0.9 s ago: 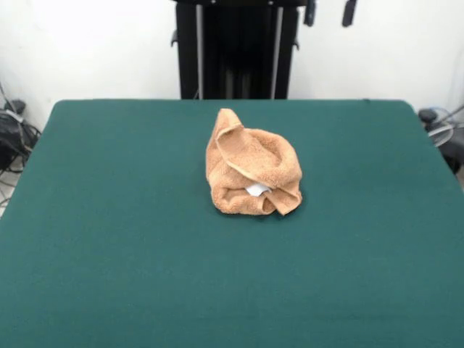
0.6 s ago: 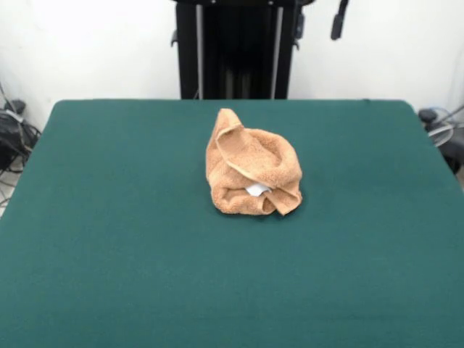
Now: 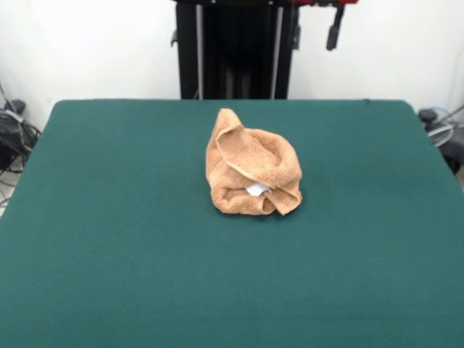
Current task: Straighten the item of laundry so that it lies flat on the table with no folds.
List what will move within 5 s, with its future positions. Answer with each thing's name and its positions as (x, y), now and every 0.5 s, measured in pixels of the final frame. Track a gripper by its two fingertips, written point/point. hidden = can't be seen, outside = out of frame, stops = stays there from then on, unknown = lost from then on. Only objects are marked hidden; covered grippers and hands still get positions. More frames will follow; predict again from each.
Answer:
gripper: (328, 48)/(301, 47) (316, 60)/(290, 60) (295, 75)/(269, 74) (275, 86)/(249, 84) (253, 103)/(227, 102) (243, 120)/(217, 118) (244, 133)/(218, 132) (246, 135)/(220, 134) (233, 135)/(233, 135) (231, 133)/(231, 133) (214, 113)/(214, 113)

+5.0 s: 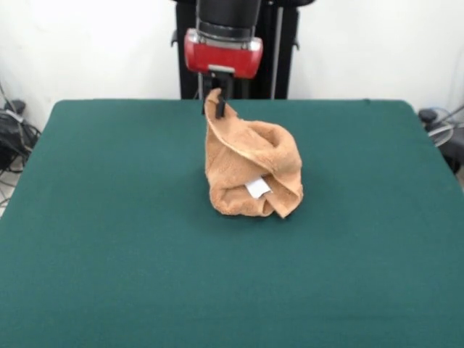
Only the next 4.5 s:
orange towel: (251, 163) (223, 150) (188, 135) (158, 125) (145, 122) (139, 115) (127, 106) (103, 93) (93, 84) (89, 74)
gripper: (214, 113)/(214, 113) (197, 87)/(197, 87) (178, 62)/(178, 62) (149, 42)/(149, 42) (125, 33)/(125, 33) (116, 21)/(116, 21) outside outside outside outside

